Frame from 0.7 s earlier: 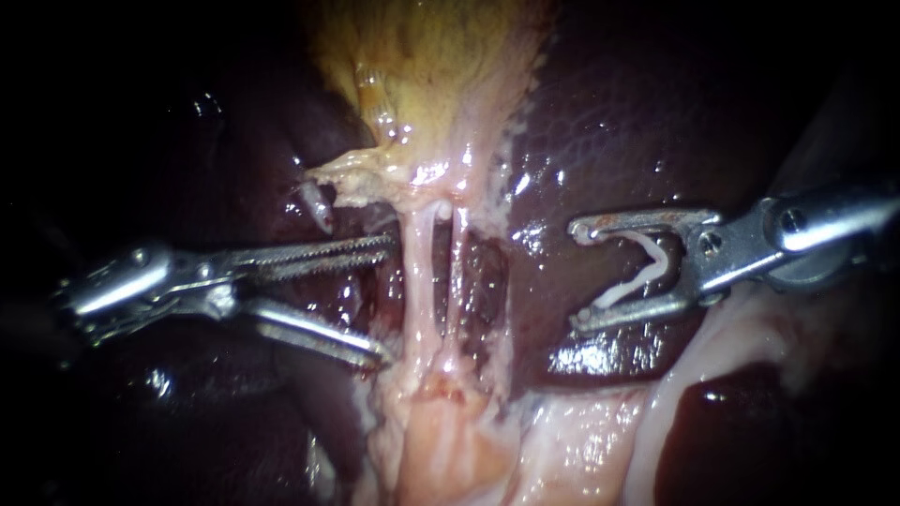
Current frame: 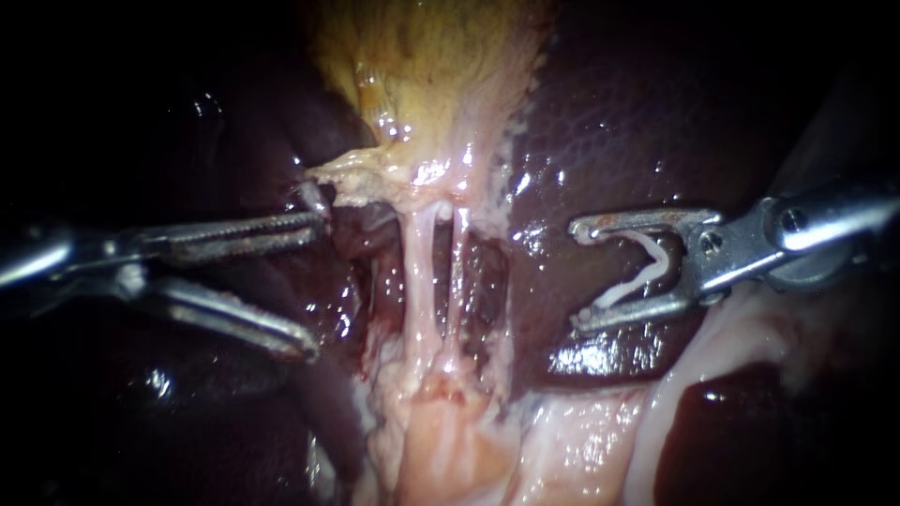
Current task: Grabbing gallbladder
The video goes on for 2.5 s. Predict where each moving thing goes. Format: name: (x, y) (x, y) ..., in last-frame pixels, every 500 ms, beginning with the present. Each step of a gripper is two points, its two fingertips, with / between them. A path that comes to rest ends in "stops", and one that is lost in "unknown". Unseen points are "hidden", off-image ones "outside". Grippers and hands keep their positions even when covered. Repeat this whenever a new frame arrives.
yellow-green gallbladder: (432, 93) (432, 93) (432, 93) (433, 92) (429, 91) (413, 78)
left gripper: (325, 224)/(315, 349) (312, 153)/(312, 278) (366, 137)/(372, 242) (388, 159)/(393, 191) (370, 169)/(374, 181) (324, 142)/(327, 153)

